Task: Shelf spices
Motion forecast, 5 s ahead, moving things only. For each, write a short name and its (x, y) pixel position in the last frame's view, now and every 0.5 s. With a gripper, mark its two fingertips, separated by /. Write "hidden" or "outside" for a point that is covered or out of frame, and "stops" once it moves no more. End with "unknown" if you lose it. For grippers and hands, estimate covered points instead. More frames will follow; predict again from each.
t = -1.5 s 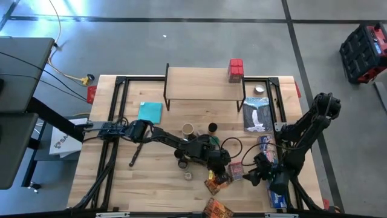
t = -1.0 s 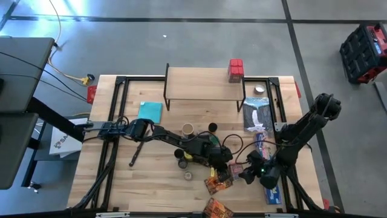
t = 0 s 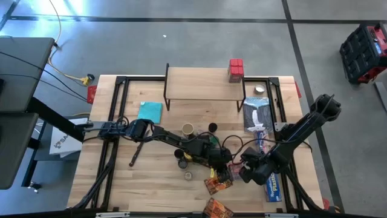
robot's left gripper: (227, 172)/(227, 172) (228, 171)/(228, 171) (228, 167)/(228, 167) (231, 164)/(231, 164) (231, 168)/(231, 168) (230, 164)/(230, 164) (214, 156)/(214, 156) (184, 145)/(184, 145) (175, 145)/(175, 145) stops
robot's right gripper: (239, 172)/(245, 166) (234, 174)/(239, 168) (234, 176)/(238, 167) (239, 183)/(241, 173) (241, 183)/(244, 172) (247, 182)/(250, 170) (239, 179)/(238, 167) (240, 177)/(238, 165) (237, 172)/(236, 164) (235, 128)/(234, 119) (233, 91)/(234, 83)

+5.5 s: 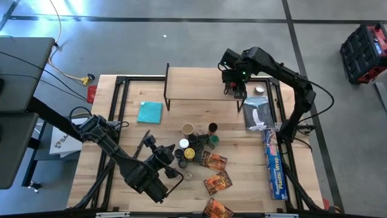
robot's left gripper: (175, 144)/(175, 144) (175, 145)/(175, 145) (175, 144)/(175, 144) (175, 144)/(175, 144) (175, 144)/(175, 144) (173, 131)/(173, 131) (172, 128)/(172, 129) (186, 130)/(186, 130) (184, 128)/(184, 128) (181, 123)/(181, 124) (180, 123)/(181, 124)
robot's right gripper: (235, 90)/(235, 82) (238, 91)/(239, 81) (240, 88)/(240, 78) (241, 89)/(241, 79) (244, 88)/(247, 77) (232, 139)/(233, 127) (227, 154)/(226, 143) (212, 122)/(213, 112) (210, 125)/(214, 117) (207, 128)/(212, 120) (208, 130)/(213, 122)

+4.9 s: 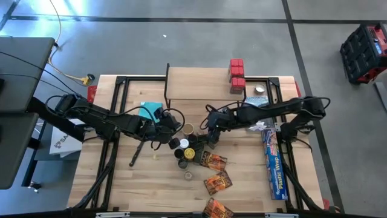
black-capped orange spice bottle: hidden hidden hidden (216, 76) (208, 76) (201, 78) (199, 73) (201, 71) stops
robot's right gripper: (208, 130)/(213, 122) (210, 129)/(213, 123) (210, 117)/(214, 111) (216, 78)/(221, 72) (209, 72)/(213, 67) (200, 78)/(204, 73) (198, 72)/(202, 67) (199, 70)/(205, 62) (197, 64)/(203, 56) (202, 104)/(203, 91) (211, 144)/(214, 132)

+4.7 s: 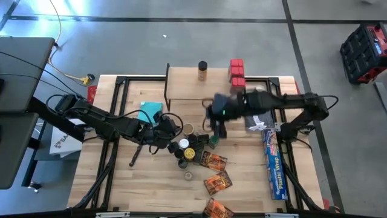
green-capped spice bottle: (213, 142) (213, 142) (213, 142) (211, 134) (203, 114) (198, 96) (197, 87) stops
robot's left gripper: (180, 127)/(181, 128) (180, 125)/(181, 126) (180, 124)/(181, 126) (180, 124)/(181, 125) (182, 124)/(183, 126) (181, 124)/(182, 125) (181, 124)/(182, 125) (182, 122)/(182, 123) (187, 109)/(190, 114) (192, 77)/(197, 89) (198, 73)/(203, 84)
robot's right gripper: (207, 127)/(207, 114) (210, 143)/(215, 133) (211, 145)/(217, 136) (212, 142)/(216, 136) (207, 128)/(210, 122) (197, 96)/(200, 89) (197, 87)/(200, 81) (196, 86)/(199, 78) (204, 81)/(209, 71) (229, 100)/(235, 91) (228, 112)/(235, 104)

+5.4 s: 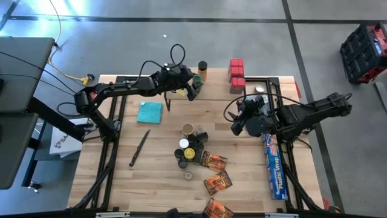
green-capped spice bottle: (197, 84) (189, 79) (174, 64) (173, 64) (173, 64) (173, 64) (173, 64) hidden hidden hidden hidden
robot's left gripper: (198, 75)/(202, 83) (188, 69)/(193, 75) (174, 55)/(180, 59) (173, 56)/(179, 59) (173, 56)/(179, 61) (172, 55)/(179, 61) (181, 53)/(187, 62) (200, 60)/(205, 69) (199, 58)/(206, 67) (201, 60)/(205, 66) (202, 62)/(205, 66)

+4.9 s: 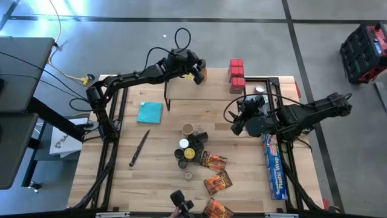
robot's left gripper: (202, 61)/(205, 65) (204, 64)/(207, 69) (202, 62)/(208, 71) (205, 63)/(210, 73) (201, 59)/(207, 67) (203, 61)/(208, 69) (204, 63)/(209, 72) (202, 60)/(208, 69) (204, 63)/(210, 72) (204, 63)/(208, 69) (197, 56)/(202, 63)

